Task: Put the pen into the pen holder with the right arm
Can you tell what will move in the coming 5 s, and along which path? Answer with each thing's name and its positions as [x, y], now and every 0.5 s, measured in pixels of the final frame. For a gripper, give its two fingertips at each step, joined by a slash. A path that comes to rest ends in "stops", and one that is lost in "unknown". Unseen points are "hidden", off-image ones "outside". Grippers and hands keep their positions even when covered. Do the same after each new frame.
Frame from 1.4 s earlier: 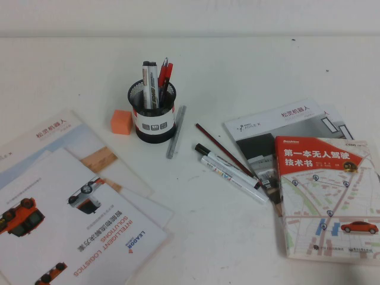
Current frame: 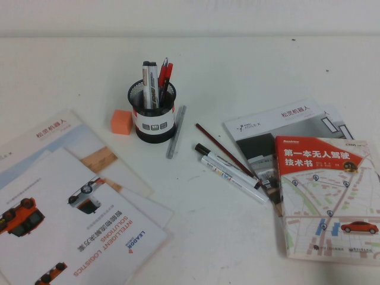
white paint marker: [235, 179] [235, 179] [235, 179] [235, 179] [235, 179] [235, 179] [235, 180] [230, 176] [206, 138] [186, 76] [169, 73]
robot's right gripper: outside outside outside [335, 144]/[335, 144] [269, 173]/[269, 173] [233, 176]/[241, 167] [228, 182]/[235, 172] [224, 184]/[231, 176] [192, 141]/[198, 138] [185, 49]/[192, 47] [145, 40]/[151, 38]

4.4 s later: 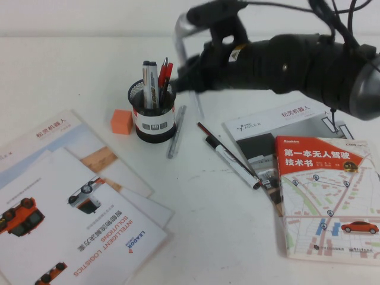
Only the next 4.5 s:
white paint marker: [190, 77] [172, 74] [154, 70] [151, 100] stops
robot's right gripper: [182, 73]/[188, 71] [143, 18]/[149, 16] [148, 65]/[156, 63] [163, 38]/[165, 38] [267, 82]/[267, 82] [327, 152]/[327, 152] outside outside outside outside

